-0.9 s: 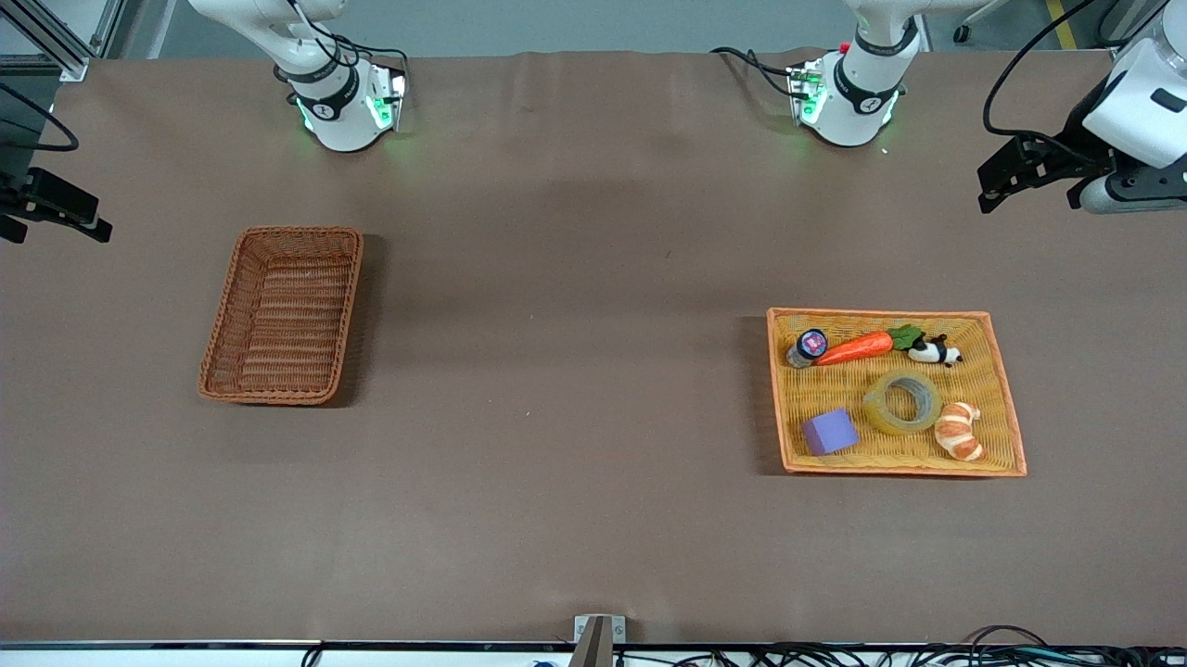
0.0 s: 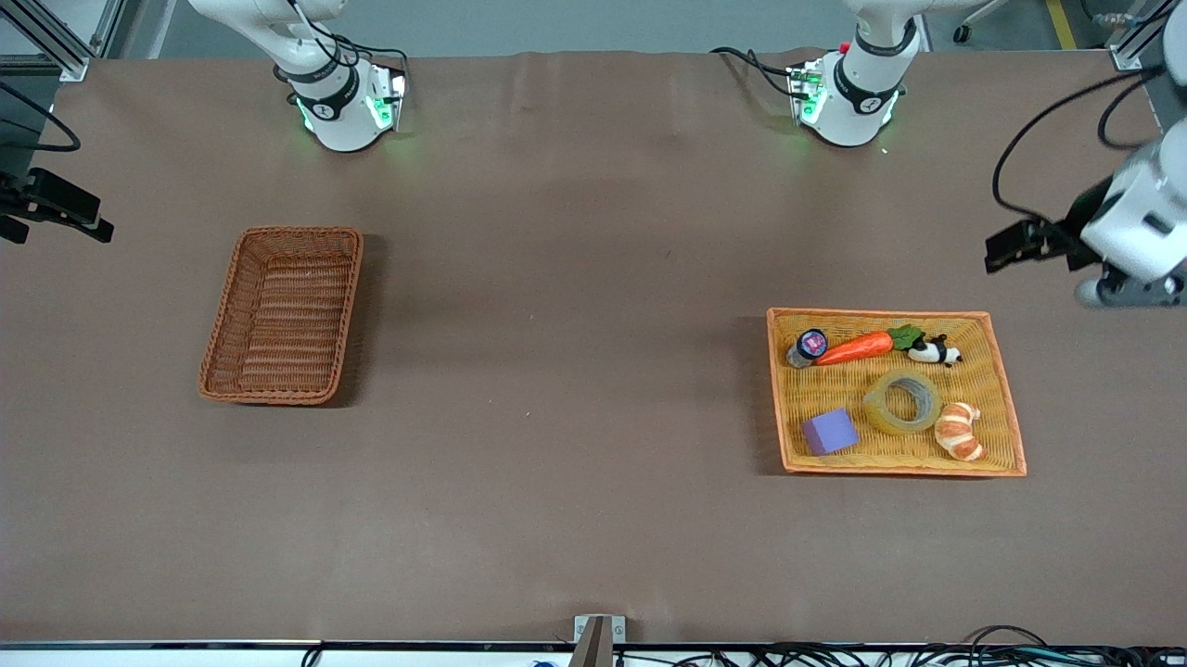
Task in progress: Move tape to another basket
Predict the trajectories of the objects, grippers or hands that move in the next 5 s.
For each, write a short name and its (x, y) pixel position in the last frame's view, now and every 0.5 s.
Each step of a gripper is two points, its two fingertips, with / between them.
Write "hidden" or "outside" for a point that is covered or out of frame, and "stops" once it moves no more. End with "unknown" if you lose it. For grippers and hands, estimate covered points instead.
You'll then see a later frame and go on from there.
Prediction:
yellow tape roll: (901, 402) (901, 402) (901, 402) (889, 396) (873, 389) (818, 373) (646, 344) (568, 342) (558, 341) stops
robot's left gripper: (992, 267)/(1067, 265) (945, 359)/(1006, 356) (919, 388)/(964, 382) (908, 398)/(933, 393) (941, 413)/(952, 411) (850, 372)/(864, 371) (642, 325)/(654, 323) (585, 335)/(596, 332) (564, 344)/(593, 336) (694, 393)/(752, 368) (923, 362)/(996, 337)
robot's right gripper: (29, 236)/(108, 235) (30, 236)/(108, 235) (30, 236)/(108, 235) (30, 236)/(108, 234) (30, 235)/(108, 234) (30, 235)/(108, 234) (29, 235)/(107, 234) (35, 236)/(112, 234) (177, 276)/(249, 272) (379, 331)/(439, 326) (495, 346)/(547, 342)

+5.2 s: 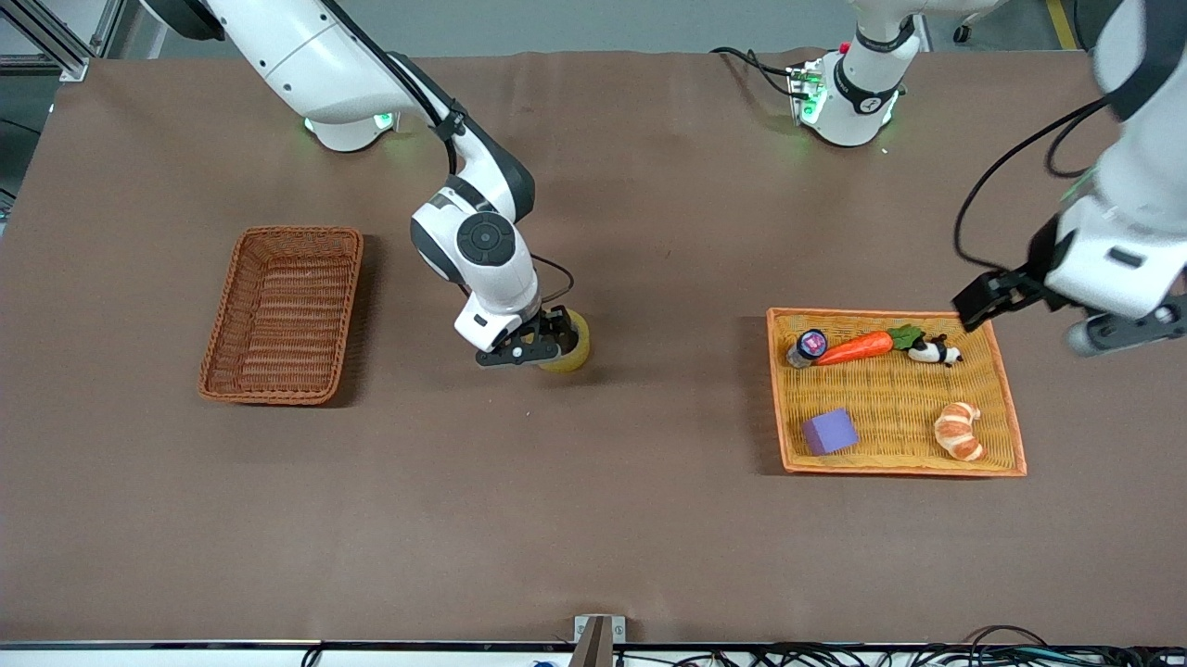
yellow tape roll: (558, 339) (558, 339) (558, 340) (521, 337) (419, 322) (272, 294) (282, 293) (300, 302) stops
robot's left gripper: (969, 323)/(1047, 304) (1035, 263)/(1113, 254) (1022, 227)/(1101, 219) (1014, 226)/(1093, 220) (1008, 223)/(1088, 217) (994, 214)/(1076, 215) (1002, 214)/(1085, 215) stops
robot's right gripper: (505, 344)/(554, 338) (510, 348)/(557, 339) (519, 351)/(545, 347) (518, 348)/(529, 348) (371, 329)/(385, 329) (218, 295)/(231, 294) (253, 305)/(265, 303) (271, 312)/(282, 310) (243, 320)/(278, 316) (161, 294)/(222, 297) (52, 229)/(129, 237)

